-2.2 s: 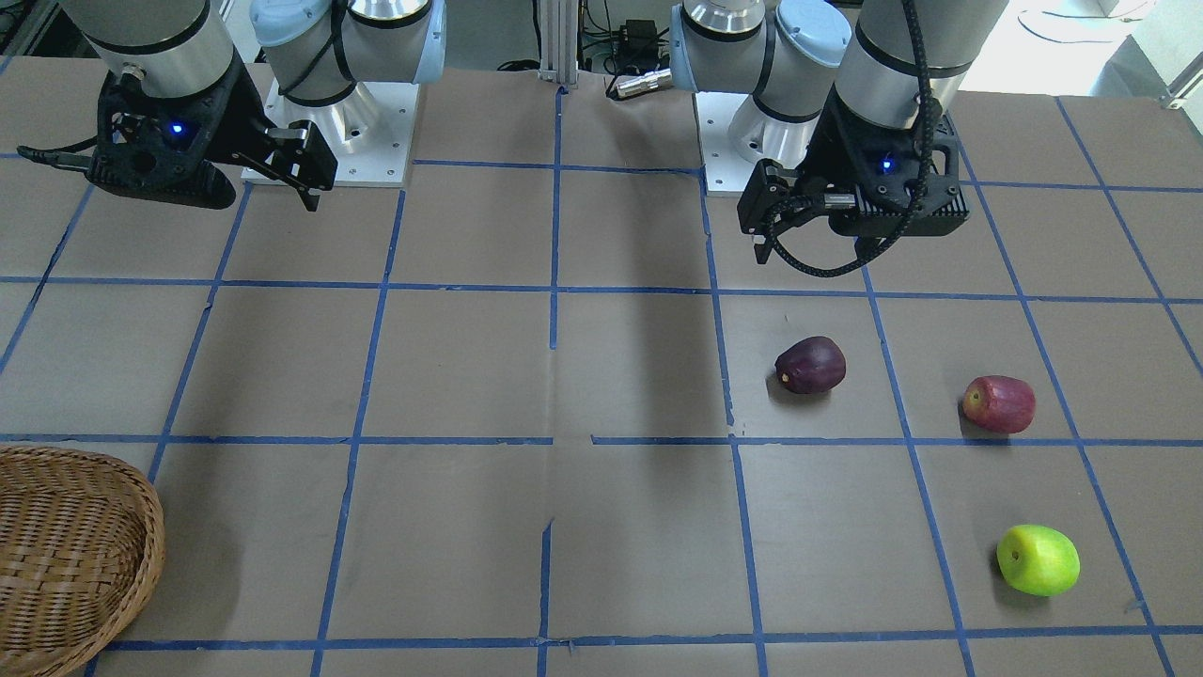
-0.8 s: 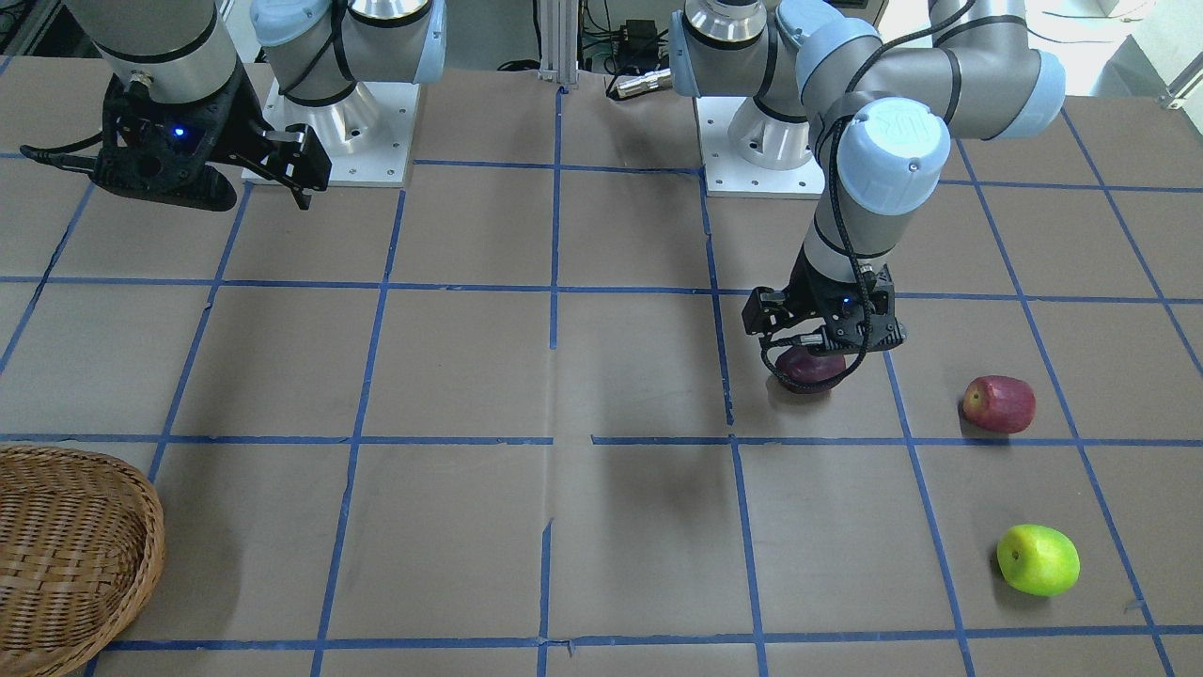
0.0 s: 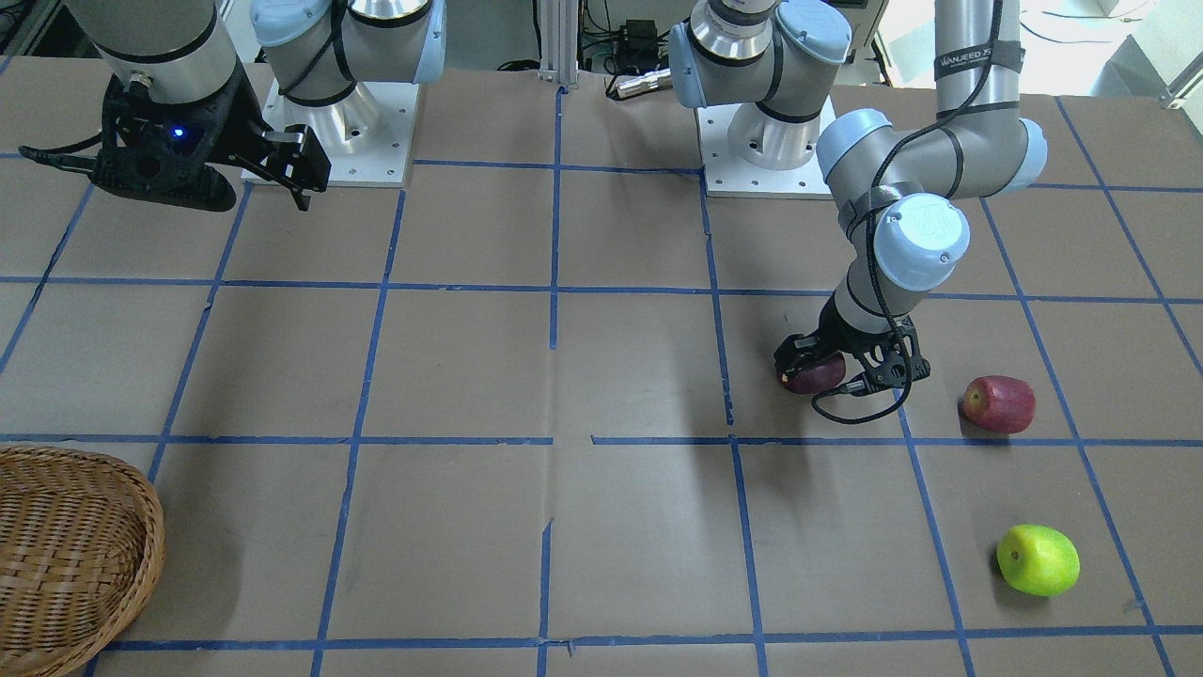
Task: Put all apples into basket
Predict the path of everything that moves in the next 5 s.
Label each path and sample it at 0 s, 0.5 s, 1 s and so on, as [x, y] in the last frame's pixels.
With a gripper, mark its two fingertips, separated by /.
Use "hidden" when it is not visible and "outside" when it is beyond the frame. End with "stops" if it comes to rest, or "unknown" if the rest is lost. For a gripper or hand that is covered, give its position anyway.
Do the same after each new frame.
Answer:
dark purple apple: [812, 369] [812, 372] [806, 375] [735, 389] [634, 413] [588, 434] [561, 444] stops
robot's left gripper: [849, 353]/[791, 370] [839, 356]/[782, 373] [823, 359]/[772, 375] [745, 369]/[702, 396] [621, 395]/[578, 430] [580, 413]/[533, 449] [627, 419]/[568, 452] [802, 403]/[731, 413] [996, 399]/[920, 391] [1052, 404]/[982, 382] [1036, 407]/[973, 386]
robot's right gripper: [306, 206]/[211, 191] [306, 207]/[210, 193] [308, 207]/[213, 193] [319, 205]/[225, 195] [351, 202]/[261, 198] [352, 203]/[262, 199] [346, 238]/[255, 235] [347, 333]/[263, 323] [466, 419]/[393, 397] [548, 443]/[487, 410] [570, 457]/[515, 421]

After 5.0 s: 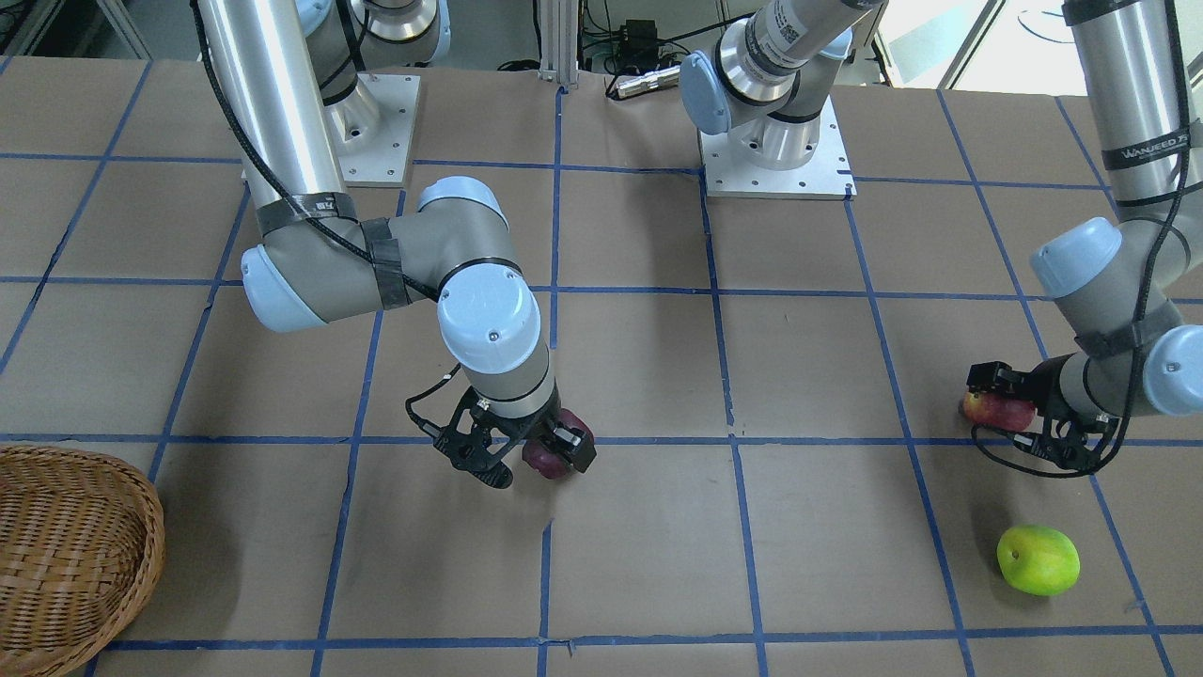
dark purple apple: [558, 442] [559, 441] [560, 440] [476, 448] [307, 465] [139, 481] hidden hidden hidden hidden hidden
red apple: [998, 404] [930, 404] [863, 403] [776, 409] [670, 422] [564, 434] [557, 436] stops
robot's left gripper: [1036, 407]/[973, 386] [1019, 410]/[973, 398] [941, 401]/[894, 400] [764, 396]/[719, 410] [649, 398]/[606, 414] [593, 409]/[543, 428] [679, 424]/[612, 443] [833, 431]/[760, 439] [1007, 464]/[924, 451] [1082, 536]/[999, 508] [1098, 563]/[1018, 533]
robot's right gripper: [570, 457]/[515, 421] [576, 459]/[522, 423] [582, 460]/[530, 424] [578, 458]/[537, 429] [468, 474]/[421, 447] [196, 499]/[128, 483] outside outside outside outside [161, 517]/[67, 513]

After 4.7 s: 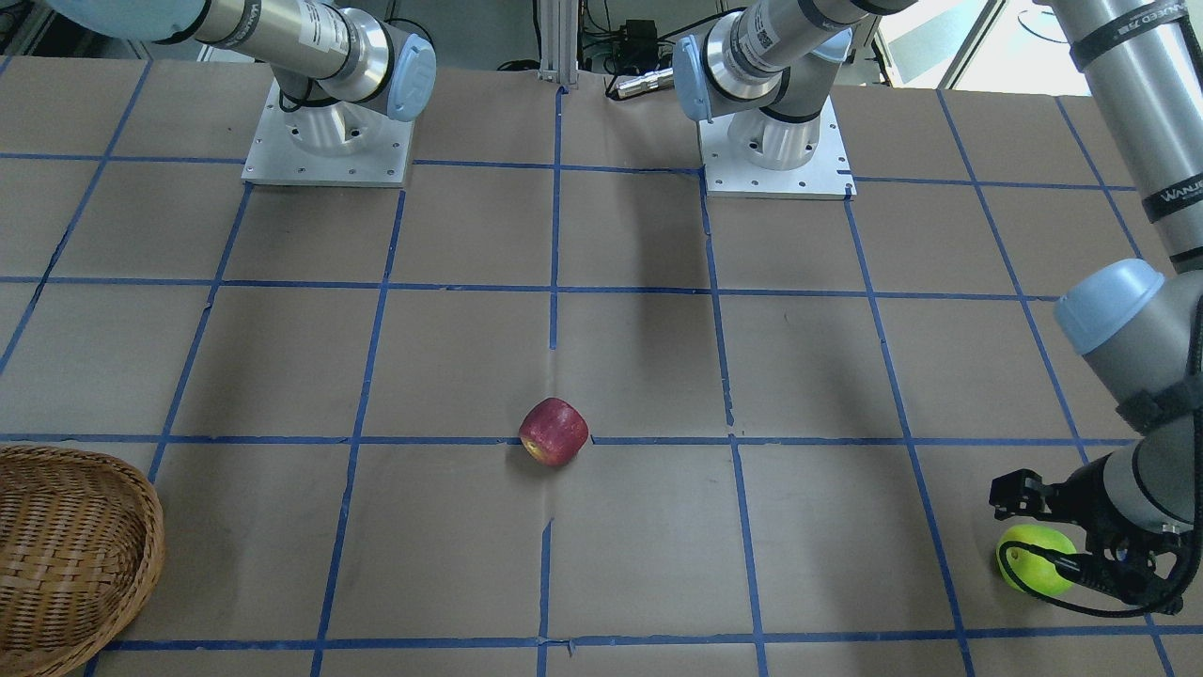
red apple: [553, 431] [553, 431] [553, 431] [552, 431] [551, 431] [551, 431] [546, 436] [308, 469] [133, 515] [2, 559] [3, 562]
green apple: [1038, 560] [1032, 557] [1027, 554] [1007, 541] [982, 525] [957, 510] [869, 469] [640, 422] [566, 414] [545, 417] [544, 414]
robot's left gripper: [1088, 556]/[1005, 526] [1097, 563]/[1021, 534] [1074, 569]/[1004, 541] [1068, 570]/[1001, 543] [1055, 563]/[1001, 542] [988, 520]/[935, 511] [837, 448]/[784, 449] [654, 407]/[600, 414] [578, 404]/[527, 411] [609, 398]/[541, 410] [719, 319]/[638, 324]
robot's right gripper: [2, 533]/outside [316, 502]/[231, 485] [539, 467]/[476, 430] [591, 453]/[532, 419] [581, 443]/[524, 409] [576, 442]/[522, 408] [557, 454]/[509, 425] [370, 484]/[313, 452] [107, 524]/[29, 507] [21, 571]/outside [12, 576]/outside

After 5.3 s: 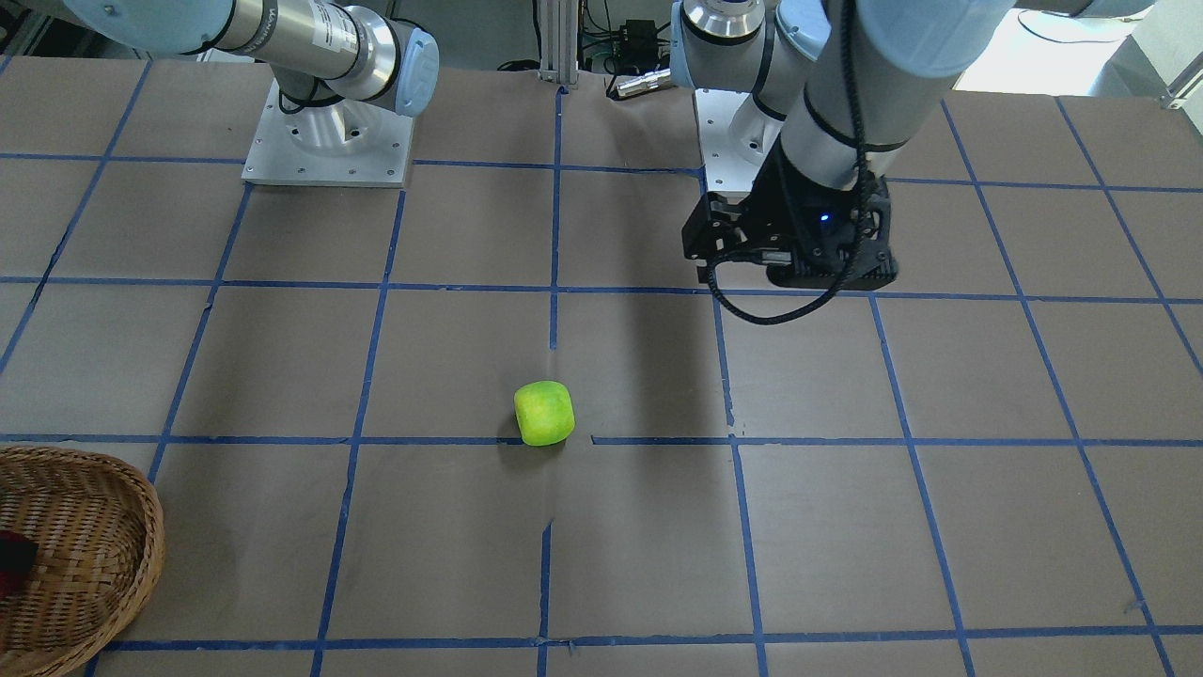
green apple: [543, 412] [543, 412] [543, 412] [543, 412] [543, 412] [543, 412] hidden hidden hidden hidden [64, 508]
robot's left gripper: [787, 282]/[701, 280] [860, 277]/[773, 277] [854, 281]/[761, 278] [849, 270]/[756, 266] [848, 265]/[755, 261] [848, 266]/[756, 263] [846, 265]/[755, 262] stops
robot's right gripper: [24, 561]/outside [33, 534]/outside [211, 506]/[113, 510] [432, 462]/[353, 451] [550, 413]/[477, 408] [574, 410]/[505, 409] [573, 416]/[507, 417] [566, 421]/[510, 422] [504, 441]/[447, 434] [258, 493]/[190, 481] [89, 536]/[10, 539]

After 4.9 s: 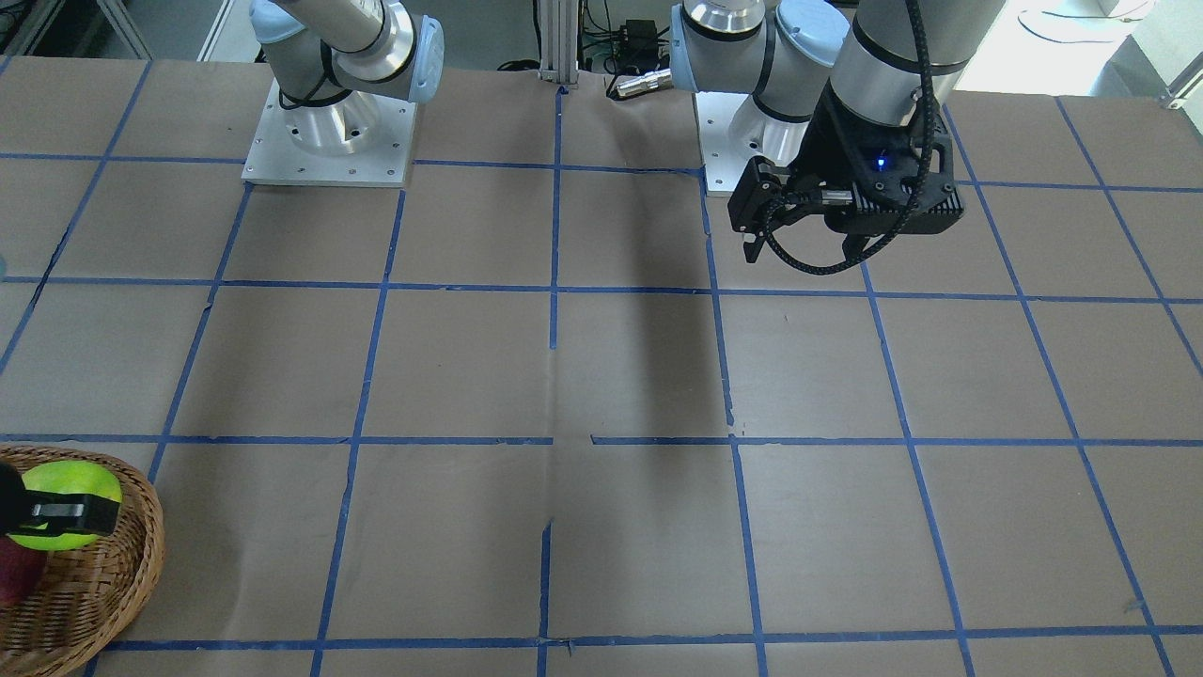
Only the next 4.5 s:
green apple: [66, 504] [58, 519] [58, 528] [74, 525] [89, 523] stops
robot's right gripper: [117, 522]/[41, 521] [73, 557]/outside [101, 537]/[29, 541] [94, 520]/outside [164, 406]/[57, 408] [322, 282]/[221, 275] [342, 269]/[244, 264] [343, 256]/[247, 251] [342, 245]/[245, 241] [347, 242]/[253, 237]

